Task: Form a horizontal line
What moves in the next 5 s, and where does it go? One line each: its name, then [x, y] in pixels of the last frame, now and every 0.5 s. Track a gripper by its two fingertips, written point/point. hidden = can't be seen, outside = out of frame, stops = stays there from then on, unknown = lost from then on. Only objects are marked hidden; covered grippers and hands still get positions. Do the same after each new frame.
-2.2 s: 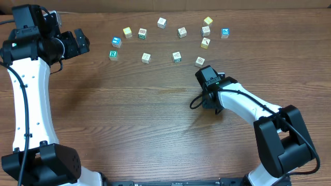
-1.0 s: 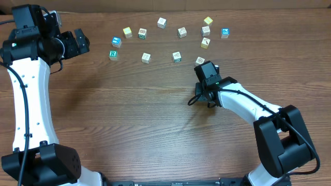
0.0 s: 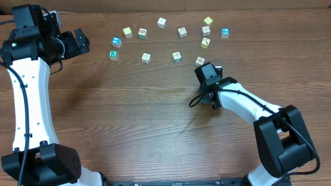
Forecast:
robot's left gripper: [62, 52]/[88, 42] [62, 52]/[88, 42] [63, 52]/[88, 42] [63, 52]/[88, 42] [63, 52]/[88, 42] [63, 52]/[88, 42] [63, 52]/[88, 42] [63, 52]/[88, 42] [63, 52]/[88, 42] [62, 48]/[87, 38] [69, 52]/[92, 41]
robot's right gripper: [215, 94]/[215, 94] [212, 92]/[212, 92] [226, 71]/[229, 72] [251, 71]/[274, 81] stops

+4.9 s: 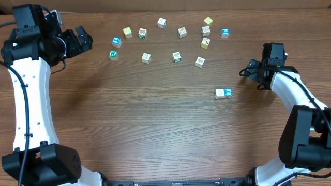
robot's left gripper: [68, 52]/[91, 40] [85, 53]/[101, 46] [119, 66]/[122, 65] [146, 74]/[161, 75] [146, 72]/[162, 73] [146, 73]/[161, 75] [135, 69]/[151, 69] [121, 45]/[143, 42] [133, 57]/[152, 56] [140, 61]/[154, 61] [144, 57]/[152, 57]

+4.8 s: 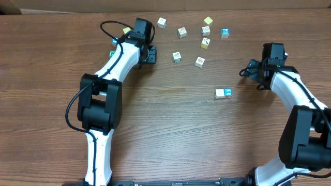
robot's left gripper: [142, 57]/[153, 57] [143, 57]/[153, 57] [144, 57]/[152, 57] [143, 57]/[152, 57] [146, 57]/[150, 57] [143, 57]/[152, 57] [144, 57]/[151, 57] [146, 59]/[152, 59] [146, 48]/[152, 48] [172, 69]/[178, 69] [195, 81]/[202, 82]

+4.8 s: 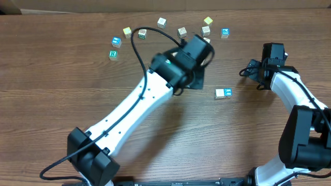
robot's left gripper: [189, 78]/[196, 79] [198, 84]/[204, 85] [199, 90]/[204, 90] [199, 92]/[204, 92] [201, 93]/[206, 93] [202, 93]/[207, 93] [202, 94]/[207, 94] [201, 95]/[206, 95] [201, 95]/[206, 95] [202, 97]/[207, 97] [201, 97]/[208, 97]

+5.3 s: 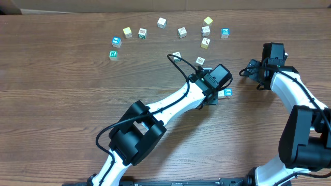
robot's left gripper: [199, 97]/[210, 97] [197, 97]/[211, 97] [190, 90]/[202, 90] [185, 89]/[189, 89] [183, 92]/[188, 92] [184, 92]/[187, 92] [187, 93]/[190, 93] [187, 95]/[191, 95] [192, 98]/[195, 98] [198, 98]/[199, 98] [199, 98]/[200, 98]

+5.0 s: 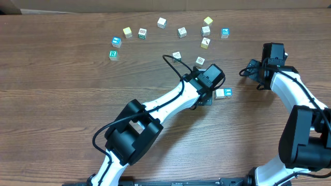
robot's left gripper: [199, 98]/[200, 98] [202, 95]/[204, 95] [202, 99]/[202, 99] [207, 103]/[207, 103] [210, 101]/[210, 101] [210, 106]/[210, 106] [211, 105]/[212, 105] [214, 102]/[214, 102] [207, 108]/[207, 108] [197, 93]/[197, 93] [201, 95]/[201, 95]

